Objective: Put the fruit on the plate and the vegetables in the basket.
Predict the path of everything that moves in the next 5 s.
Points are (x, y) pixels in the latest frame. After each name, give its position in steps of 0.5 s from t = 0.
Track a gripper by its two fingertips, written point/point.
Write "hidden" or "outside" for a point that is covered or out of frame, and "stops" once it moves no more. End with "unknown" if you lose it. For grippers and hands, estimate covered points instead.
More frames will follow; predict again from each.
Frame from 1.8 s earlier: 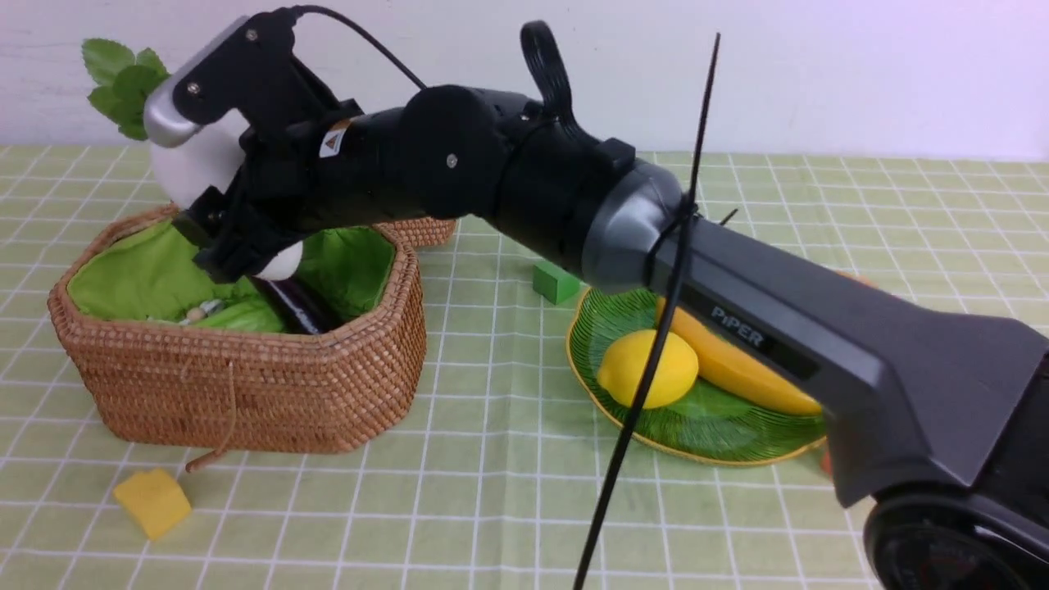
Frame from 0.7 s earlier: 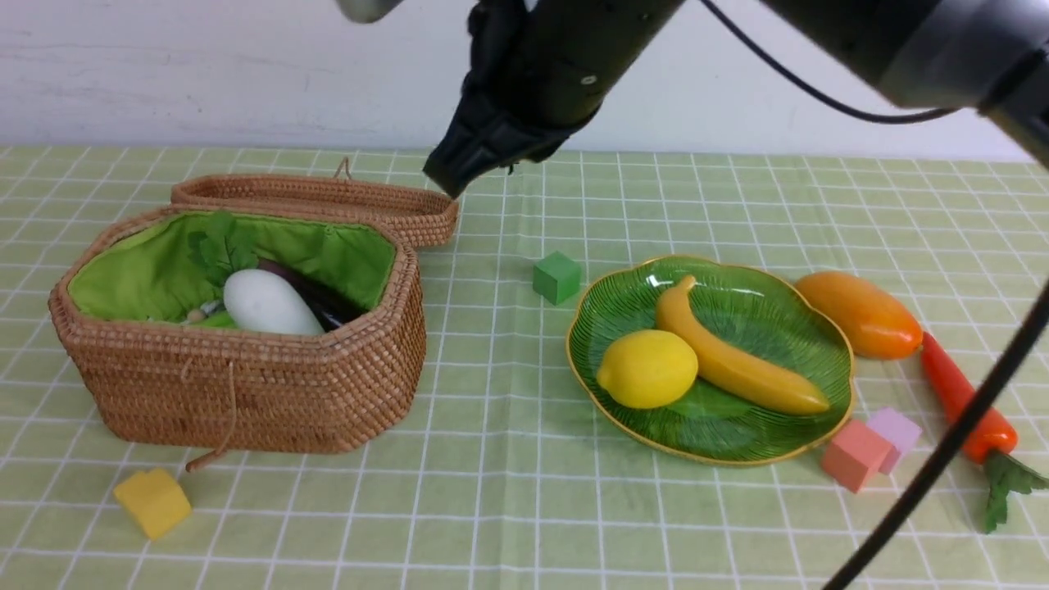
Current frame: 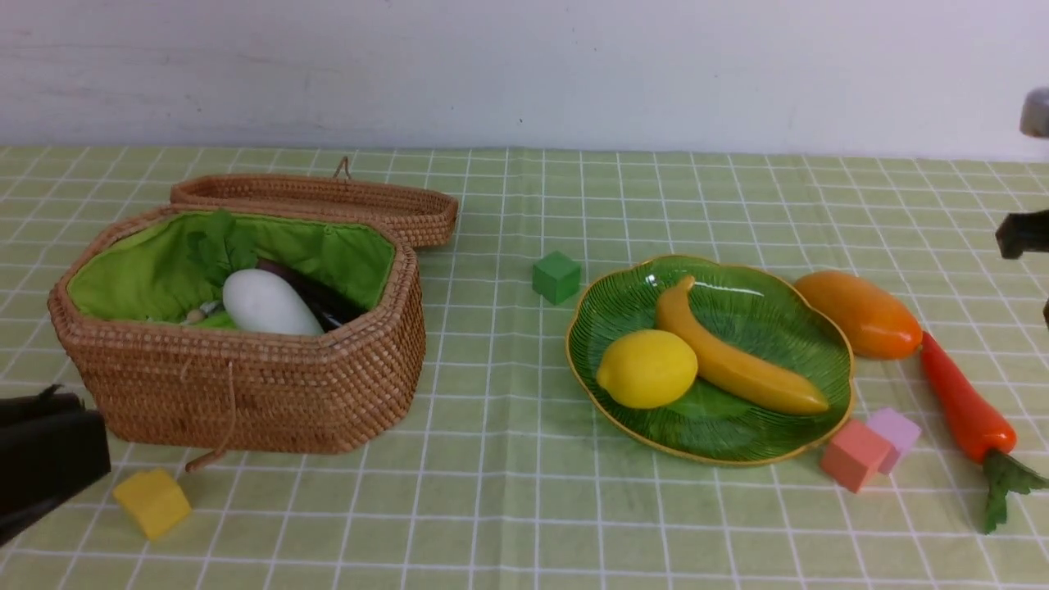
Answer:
carrot with green leaves: (975, 420) (972, 420) (974, 421) (977, 423) (926, 360) (863, 281) (628, 193) (307, 146) (254, 201) (221, 280) (237, 316)
robot's left gripper: (83, 425)/(99, 438) (110, 456)/(124, 472) (110, 456)/(125, 474) (109, 455)/(126, 475) (109, 453)/(126, 473) (109, 449)/(125, 469) outside/(11, 332) outside outside outside (75, 404)/(97, 422)
robot's right gripper: (1047, 322)/outside (946, 410)/(1021, 418) (944, 435)/(1004, 439) (946, 448)/(998, 451) (946, 450)/(999, 452) (988, 374)/outside (543, 210)/(596, 189) (264, 183)/(314, 154) (256, 229)/(319, 187) (401, 143)/(448, 102) (794, 28)/(794, 28)

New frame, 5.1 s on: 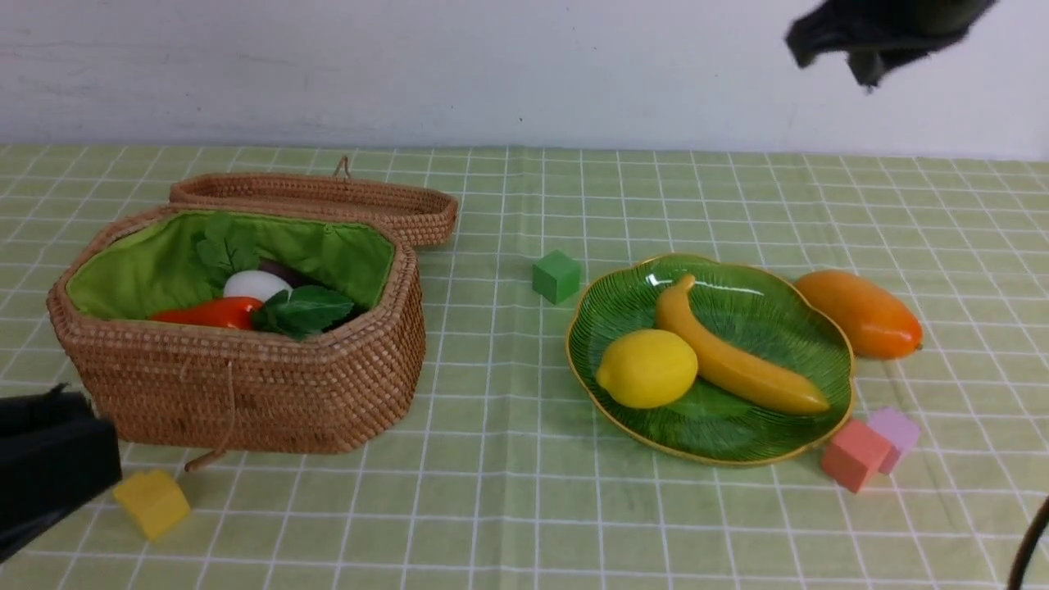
orange mango: (859, 315) (859, 315) (862, 313) (866, 314) (889, 298) (860, 308) (817, 327) (780, 340) (762, 334) (751, 334) (751, 334)
yellow banana: (733, 359) (733, 359) (733, 359) (733, 359) (733, 359) (730, 362) (726, 367) (722, 372) stops
robot's left gripper: (89, 423)/(110, 444) (112, 463)/(132, 488) (116, 470)/(136, 495) (130, 490)/(148, 515) (122, 479)/(142, 505) (95, 355)/(116, 378) (79, 314)/(100, 336) (80, 323)/(102, 346) outside outside outside
robot's right gripper: (861, 75)/(862, 75) (896, 286)/(954, 279) (836, 300)/(896, 284) (819, 320)/(875, 306) (834, 323)/(886, 308) (837, 204)/(898, 200) (739, 324)/(792, 314) (760, 288)/(820, 281) (1010, 347)/(1019, 347) outside outside

